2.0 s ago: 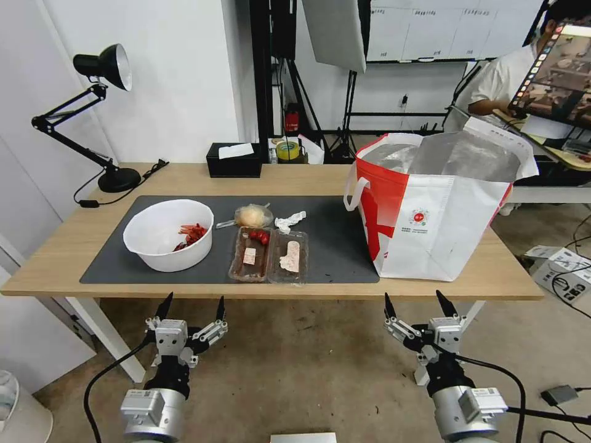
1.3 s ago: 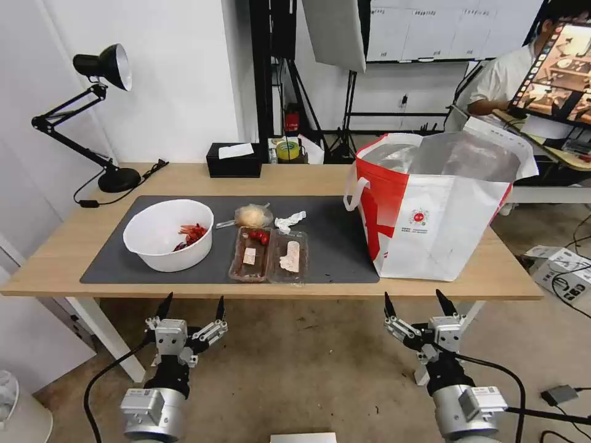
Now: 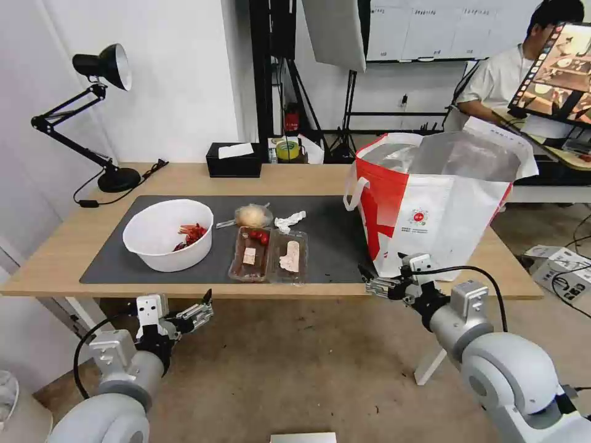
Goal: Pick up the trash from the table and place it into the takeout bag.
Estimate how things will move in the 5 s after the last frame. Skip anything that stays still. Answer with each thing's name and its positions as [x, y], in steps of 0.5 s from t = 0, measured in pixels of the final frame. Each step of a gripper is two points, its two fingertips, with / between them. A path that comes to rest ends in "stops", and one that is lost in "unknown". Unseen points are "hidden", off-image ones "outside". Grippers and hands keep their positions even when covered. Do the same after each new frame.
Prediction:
robot's left gripper: [165, 296]/[211, 290] [168, 295]/[213, 288] [167, 292]/[211, 284] [163, 290]/[207, 283] [159, 293]/[204, 285] [154, 297]/[199, 288] [151, 300]/[197, 291] stops
robot's right gripper: [401, 256]/[360, 268] [399, 255]/[358, 266] [369, 265]/[337, 259] [331, 279]/[311, 256] [311, 278]/[291, 248] [295, 284]/[276, 253] [292, 291]/[272, 260] [285, 292]/[266, 260] stops

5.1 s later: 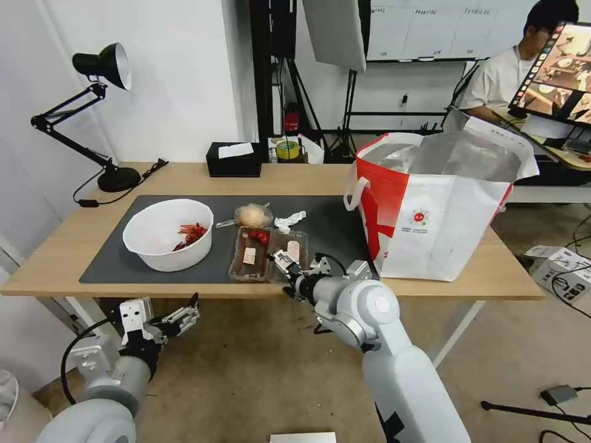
clear plastic clamshell food box: [269, 256] [270, 254] [272, 252] [273, 248] [273, 241] [273, 237] [267, 238] [259, 243] [258, 247] stops
robot's right gripper: [285, 289]/[267, 257] [286, 287]/[269, 256] [291, 279]/[271, 251] [300, 269]/[278, 244] [301, 258]/[273, 240] [303, 248]/[271, 236] [295, 240]/[263, 228] [267, 250]/[240, 229] [278, 223]/[248, 209] [268, 193]/[250, 196] [253, 219]/[252, 219]

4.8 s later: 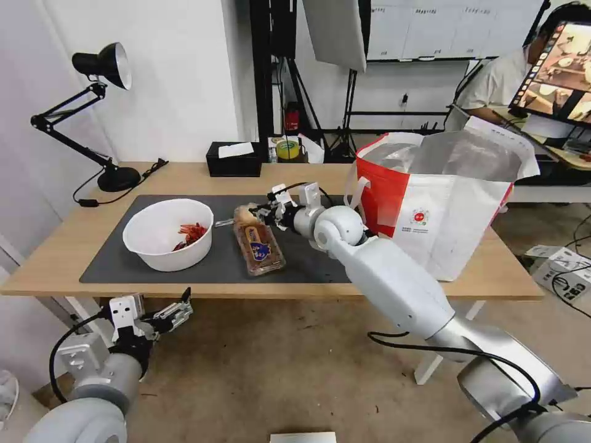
robot's left gripper: [143, 298]/[189, 288] [145, 295]/[191, 286] [152, 285]/[196, 278] [197, 264]/[230, 255] [213, 268]/[236, 251] [223, 263]/[244, 244] [227, 268]/[251, 251] [229, 268]/[254, 250] [234, 266]/[258, 248] [234, 264]/[258, 246] [238, 263]/[257, 249]
robot's right gripper: [258, 209]/[251, 212] [256, 226]/[256, 226] [258, 229]/[258, 230] [256, 231]/[256, 231] [251, 233]/[251, 233] [251, 235]/[251, 235] stops

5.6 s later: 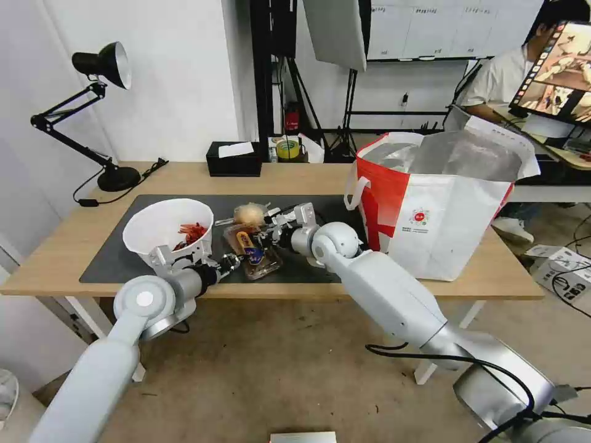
clear plastic clamshell food box: [253, 251] [253, 250] [249, 250] [247, 247] [254, 224] [262, 201] [278, 177] [324, 146] [370, 116] [404, 105] [419, 123]
robot's left gripper: [245, 258]/[248, 256] [246, 257]/[246, 257] [241, 257]/[241, 256] [238, 250]/[238, 250] [236, 239]/[236, 239] [247, 219]/[247, 218] [270, 176]/[270, 176] [329, 131]/[329, 131] [379, 103]/[379, 103] [405, 110]/[405, 110] [420, 135]/[420, 135]
robot's right gripper: [251, 236]/[251, 236] [250, 231]/[249, 231] [269, 206]/[269, 206] [311, 235]/[308, 236] [339, 249]/[318, 256] [358, 264]/[322, 275] [356, 270]/[320, 281] [355, 276]/[319, 288] [358, 278]/[321, 289] [362, 275]/[325, 285] [367, 273]/[329, 283]

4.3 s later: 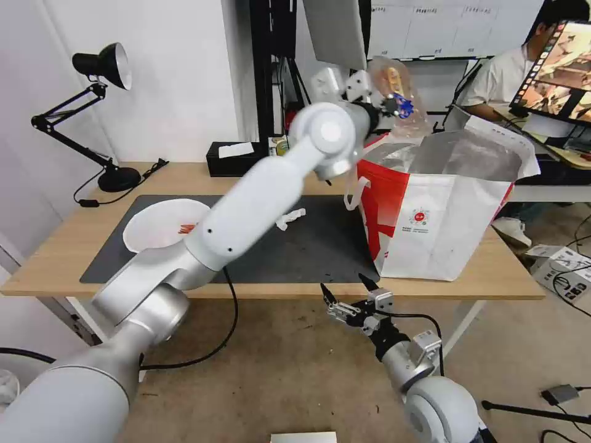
clear plastic clamshell food box: [398, 98] [413, 116] [427, 133] hidden hidden hidden hidden hidden hidden hidden hidden
robot's left gripper: [400, 106]/[400, 106] [410, 126]/[410, 126] [420, 143]/[420, 143] [410, 147]/[433, 146] [374, 126]/[422, 128] [312, 143]/[352, 152] [262, 171]/[301, 177] [220, 199]/[259, 207] [194, 233]/[235, 240] [161, 265]/[205, 266] [155, 272]/[198, 272]
robot's right gripper: [359, 277]/[323, 287] [363, 274]/[326, 284] [368, 273]/[330, 282] [369, 275]/[331, 284] [380, 273]/[341, 280] [387, 264]/[346, 272] [393, 257]/[351, 265] [399, 246]/[356, 254] [400, 245]/[358, 252] [403, 254]/[361, 261] [412, 269]/[369, 275]

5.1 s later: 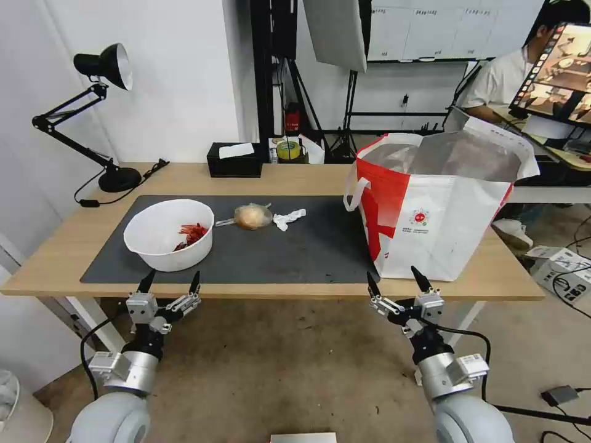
robot's right gripper: [412, 270]/[369, 275] [378, 250]/[337, 260] [337, 215]/[300, 227] [319, 190]/[286, 200] [309, 202]/[280, 212] [305, 209]/[277, 220] [303, 212]/[275, 223] [301, 212]/[273, 224] [295, 215]/[279, 221] [291, 217]/[289, 218] [295, 215]/[295, 215]

